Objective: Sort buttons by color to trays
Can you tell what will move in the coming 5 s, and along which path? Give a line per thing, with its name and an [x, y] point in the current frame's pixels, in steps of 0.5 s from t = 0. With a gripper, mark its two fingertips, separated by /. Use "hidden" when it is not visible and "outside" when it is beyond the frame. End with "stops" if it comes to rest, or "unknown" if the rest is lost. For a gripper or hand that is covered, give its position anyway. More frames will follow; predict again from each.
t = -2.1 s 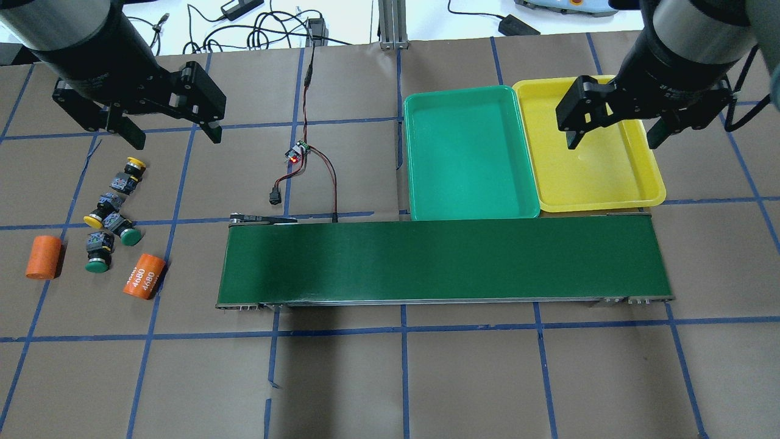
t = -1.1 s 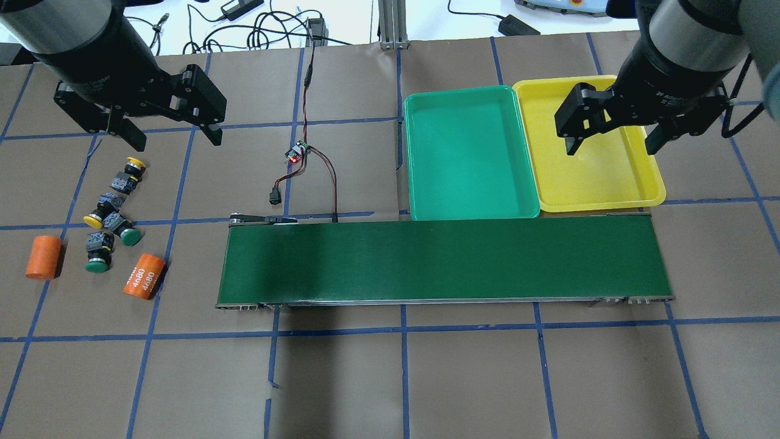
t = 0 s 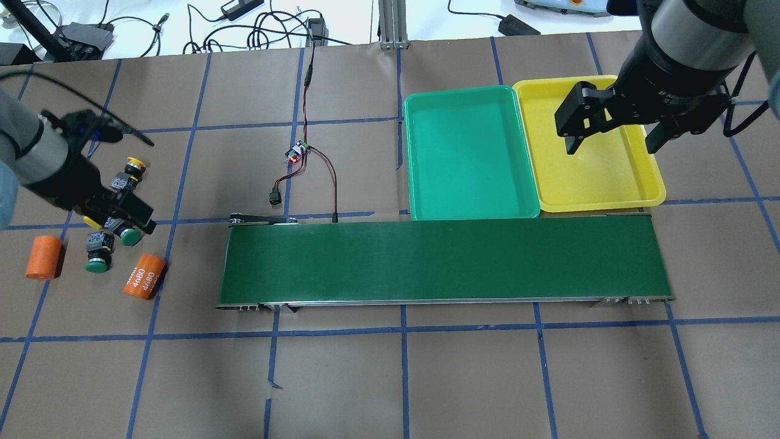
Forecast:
orange cylinder marked 4680: [144, 276] [144, 276] [145, 275] [146, 274] [162, 256] [215, 244] [257, 260] [268, 260] [276, 261] [286, 261] [296, 261]
robot's left gripper: [109, 221]/[153, 228] [116, 265]/[151, 276] [129, 277]/[161, 287] [142, 278]/[159, 285] [171, 250]/[183, 266] [228, 248]/[235, 269] [251, 258]/[258, 280] [231, 228]/[250, 265] [96, 239]/[127, 260] [6, 254]/[49, 256] [6, 250]/[48, 247]

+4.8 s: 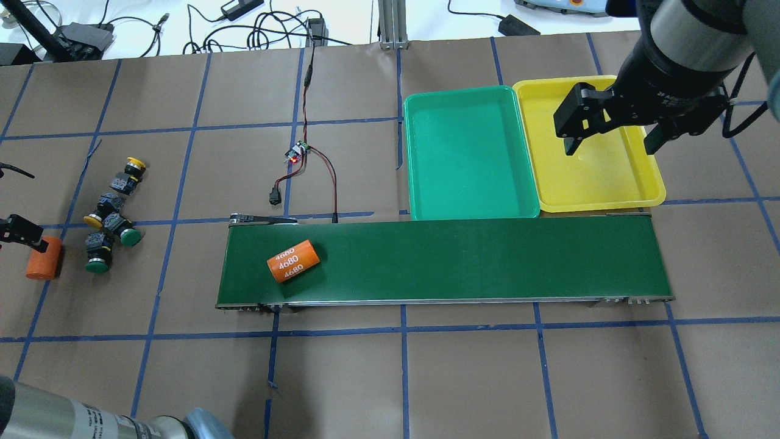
orange cylinder marked 4680: [292, 261] [302, 260] [311, 260] [321, 259] [330, 259] [339, 259] [348, 259] [359, 258] [368, 258] [378, 257] [389, 257]
plain orange cylinder: [44, 257] [43, 258] [43, 258] [78, 251] [123, 242] [167, 232] [219, 241] [258, 254] [269, 255] [282, 256] [293, 255]
robot's left gripper: outside/[43, 248] [16, 249]/[57, 247] [31, 251]/[62, 251] [19, 243]/[40, 244] [76, 221]/[91, 229] [172, 218]/[181, 234] [233, 231]/[242, 250] [260, 233]/[271, 260] [216, 218]/[237, 254] [94, 244]/[127, 260] [65, 256]/[102, 261]

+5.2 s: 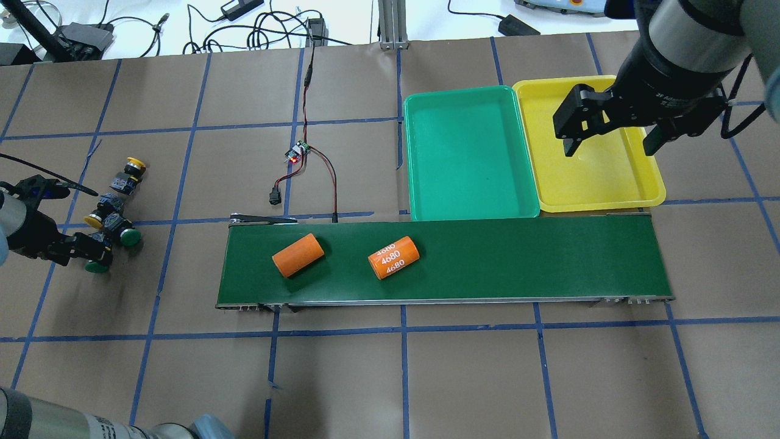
orange cylinder marked 4680: [394, 257] [404, 257] [414, 256] [423, 256] [433, 256] [439, 256] [447, 256] [459, 256] [469, 255] [479, 255] [489, 255]
plain orange cylinder: [297, 255] [307, 255] [317, 254] [327, 254] [336, 254] [343, 254] [351, 253] [362, 253] [372, 252] [381, 252] [392, 252]
green push button: [99, 252] [99, 252] [90, 245] [139, 241] [202, 238] [239, 245] [260, 257] [279, 265] [290, 266] [300, 266] [310, 266]
robot's left gripper: [69, 261]/[107, 261] [77, 260]/[113, 259] [90, 252]/[104, 253] [90, 243]/[106, 243] [180, 233]/[196, 232] [245, 261]/[261, 261] [247, 264]/[278, 263] [173, 231]/[220, 222] [97, 219]/[141, 206] [78, 219]/[119, 205] [89, 232]/[129, 216]

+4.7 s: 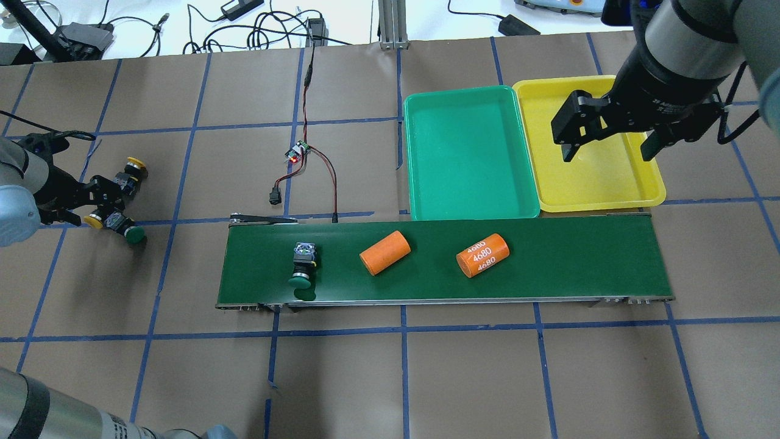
orange cylinder marked 4680: [483, 255] [492, 255] [502, 255] [511, 254] [520, 254] [528, 253] [538, 252] [548, 252] [557, 252] [564, 252] [576, 250]
plain orange cylinder: [385, 252] [395, 252] [404, 251] [414, 251] [421, 251] [429, 251] [438, 250] [448, 250] [458, 250] [464, 250] [477, 250]
green push button: [303, 266] [313, 266] [322, 265] [332, 265] [340, 265] [348, 265] [357, 264] [367, 263] [376, 263] [382, 263] [394, 263]
green push button: [126, 228] [126, 228] [126, 228] [124, 228] [126, 226] [143, 227] [220, 250] [268, 265] [279, 264] [285, 263] [297, 263]
robot's left gripper: [82, 221]/[122, 206] [92, 235]/[131, 219] [100, 241]/[137, 222] [112, 238]/[134, 227] [115, 235]/[134, 226] [137, 236]/[158, 228] [212, 253]/[235, 251] [261, 271]/[283, 273] [268, 262]/[289, 265] [235, 240]/[280, 248] [141, 204]/[187, 203]

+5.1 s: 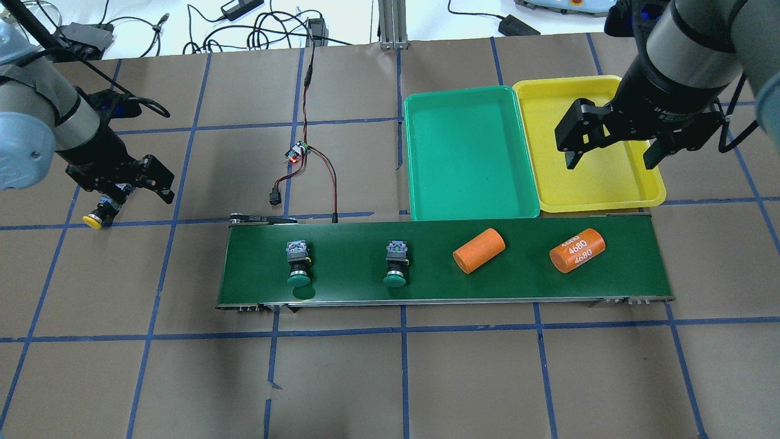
orange cylinder marked 4680: [578, 250] [586, 247] [594, 244] [604, 242] [615, 241] [625, 241] [634, 238] [642, 235] [650, 232] [665, 234] [683, 236]
plain orange cylinder: [479, 250] [489, 249] [500, 249] [510, 249] [521, 249] [532, 248] [543, 248] [553, 248] [563, 248] [574, 247] [583, 246]
green push button: [396, 263] [406, 263] [417, 262] [428, 262] [439, 262] [450, 262] [460, 262] [470, 261] [481, 261] [491, 261] [500, 261]
green push button: [299, 263] [308, 263] [318, 263] [329, 263] [340, 262] [351, 262] [361, 262] [371, 262] [381, 262] [391, 262] [400, 261]
yellow push button: [104, 210] [104, 210] [104, 210] [106, 209] [126, 206] [195, 222] [250, 242] [277, 252] [303, 262] [313, 262] [322, 262]
robot's left gripper: [128, 200]/[173, 199] [85, 182]/[123, 189] [91, 195]/[125, 205] [100, 209]/[123, 216] [120, 206]/[133, 209] [192, 222]/[207, 222] [265, 253]/[281, 252] [274, 259]/[295, 258] [236, 221]/[283, 219] [143, 190]/[187, 186] [96, 152]/[133, 160]

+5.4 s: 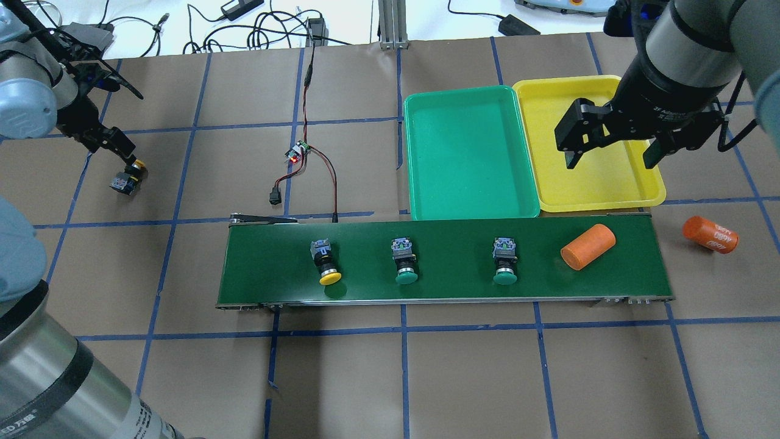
orange cylinder marked 4680: [711, 234] [707, 213] [707, 213] [707, 216] hidden hidden [706, 214] stops
plain orange cylinder: [587, 246] [601, 246] [608, 246] [620, 246] [629, 245] hidden [648, 243] [655, 243] [675, 251] [720, 269] [740, 256]
green push button: [505, 261] [518, 261] [525, 261] [538, 261] [546, 261] [544, 251] [532, 208] [509, 163] [503, 166] [498, 190] [498, 190]
green push button: [405, 261] [417, 261] [425, 261] [437, 261] [446, 260] [455, 260] [464, 260] [472, 260] [479, 260] [489, 260] [495, 260]
yellow push button: [325, 262] [338, 262] [346, 262] [357, 261] [366, 261] [375, 261] [384, 261] [391, 261] [398, 261] [407, 261] [413, 261]
yellow push button: [128, 176] [128, 176] [128, 176] [128, 178] [150, 185] [206, 209] [257, 247] [277, 252] [288, 252] [301, 254] [306, 254]
robot's left gripper: [105, 154]/[137, 166] [124, 167]/[153, 178] [125, 184]/[147, 192] [118, 188]/[133, 193] [142, 197]/[160, 202] [204, 224]/[225, 224] [252, 267]/[275, 265] [272, 270]/[294, 267] [281, 265]/[304, 263] [265, 242]/[312, 241] [187, 184]/[245, 183]
robot's right gripper: [571, 162]/[641, 162] [549, 206]/[612, 207] [522, 239]/[577, 239] [512, 241]/[563, 240] [515, 254]/[561, 253] [534, 259]/[555, 258] [522, 207]/[542, 208] [494, 159]/[514, 159] [489, 158]/[522, 156] [506, 165]/[553, 157] [547, 225]/[600, 218]

